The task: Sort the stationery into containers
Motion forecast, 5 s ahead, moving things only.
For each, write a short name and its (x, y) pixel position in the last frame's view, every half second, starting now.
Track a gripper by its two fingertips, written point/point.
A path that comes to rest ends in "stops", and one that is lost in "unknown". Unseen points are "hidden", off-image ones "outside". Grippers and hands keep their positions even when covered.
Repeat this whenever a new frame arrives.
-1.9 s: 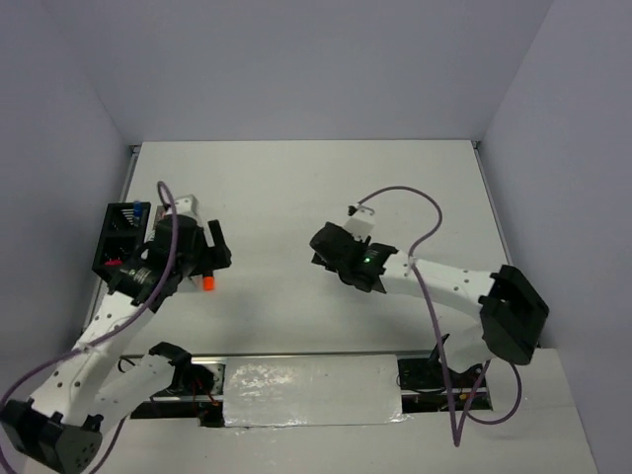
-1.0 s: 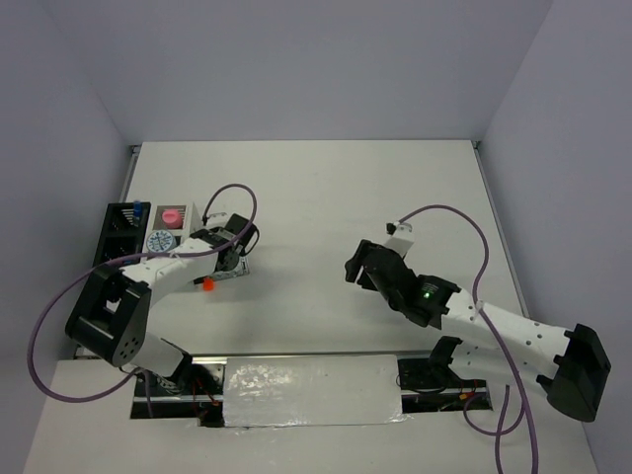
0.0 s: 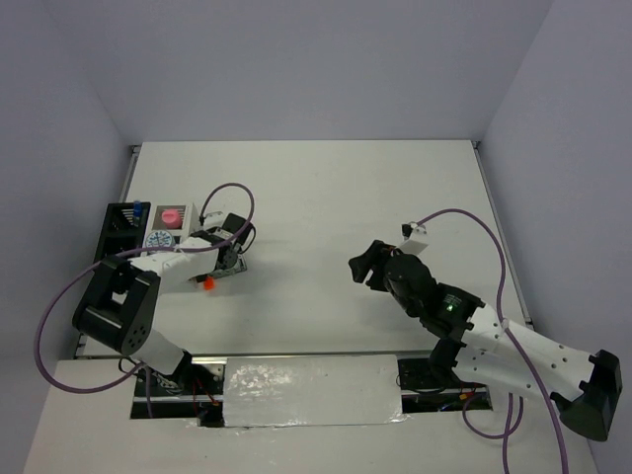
black highlighter with orange cap: (208, 272) (225, 265) (228, 263) hidden (295, 265) (295, 262) (243, 225) (208, 203) (245, 229) (260, 255) (263, 266)
robot's left gripper: (204, 277)/(231, 270) (215, 277)/(237, 268) (239, 275)/(248, 273) (271, 271)/(279, 273) (287, 278)/(294, 281) (287, 275)/(294, 279) (256, 257)/(265, 258) (168, 219)/(177, 213) (238, 244)/(246, 245) (255, 272)/(261, 273) (255, 276)/(262, 276)
robot's right gripper: (352, 260)/(373, 264) (352, 259)/(373, 264) (354, 259)/(375, 262) (352, 252)/(373, 255) (324, 252)/(342, 253) (310, 253)/(330, 249) (316, 250)/(339, 243) (328, 253)/(351, 245) (305, 275)/(321, 249) (299, 285)/(304, 248) (278, 284)/(277, 251)

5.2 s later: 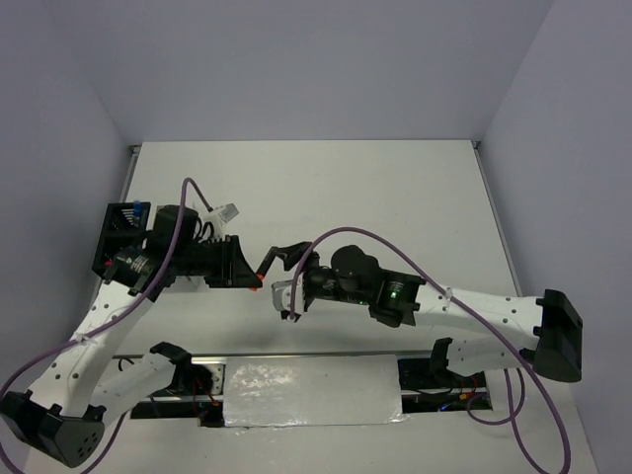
black highlighter with orange cap: (264, 270) (263, 272) (262, 270) (268, 278) (274, 288) (259, 274) (250, 258) hidden hidden (98, 223) hidden
robot's left gripper: (255, 283)/(261, 283) (255, 289)/(262, 289) (242, 255)/(267, 259) (246, 222)/(258, 257) (260, 239)/(259, 278) (267, 260)/(267, 269) (237, 203)/(242, 207) (91, 237)/(96, 231) (85, 227)/(89, 222) (90, 231)/(92, 226) (89, 242)/(93, 234)
robot's right gripper: (274, 283)/(272, 251) (264, 278)/(261, 262) (259, 267)/(259, 262) (267, 286)/(269, 280) (268, 299)/(267, 293) (248, 286)/(248, 280) (258, 276)/(270, 244) (317, 263)/(342, 244) (323, 280)/(345, 258) (323, 283)/(344, 261) (334, 290)/(353, 265)

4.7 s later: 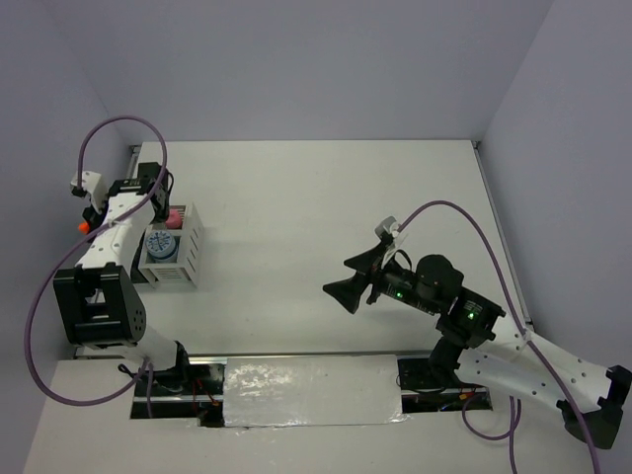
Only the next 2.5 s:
black highlighter with orange cap: (96, 232) hidden hidden hidden (131, 261) (131, 261)
robot's left gripper: (88, 239)/(90, 233) (85, 252)/(97, 226) (94, 223)/(119, 195) (135, 248)/(172, 236) (142, 292)/(179, 280) (130, 291)/(168, 277)
robot's right gripper: (324, 285)/(344, 262) (337, 289)/(357, 263) (340, 282)/(362, 259) (426, 239)/(461, 231) (461, 267)/(496, 265) (461, 272)/(496, 270)

